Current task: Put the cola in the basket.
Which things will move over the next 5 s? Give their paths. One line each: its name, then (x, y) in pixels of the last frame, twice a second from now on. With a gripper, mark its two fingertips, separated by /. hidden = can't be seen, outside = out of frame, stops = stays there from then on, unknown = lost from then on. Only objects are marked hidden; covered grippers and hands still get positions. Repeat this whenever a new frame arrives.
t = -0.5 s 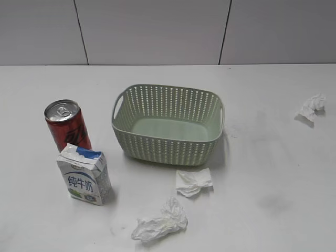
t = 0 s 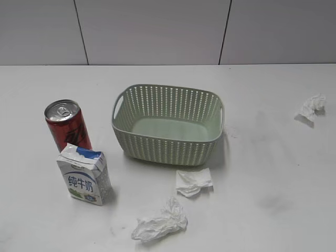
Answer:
red cola can: (69, 131) (69, 131) (69, 131) (69, 131) (67, 132) (70, 100) (111, 62) (162, 98) (166, 110) stops
black robot gripper: outside outside outside (64, 108)/(47, 99) (77, 135)/(58, 125) (80, 97)/(61, 88) (120, 54)/(101, 46) (172, 94)/(154, 84) (175, 98)/(159, 86) (175, 75)/(160, 59) outside

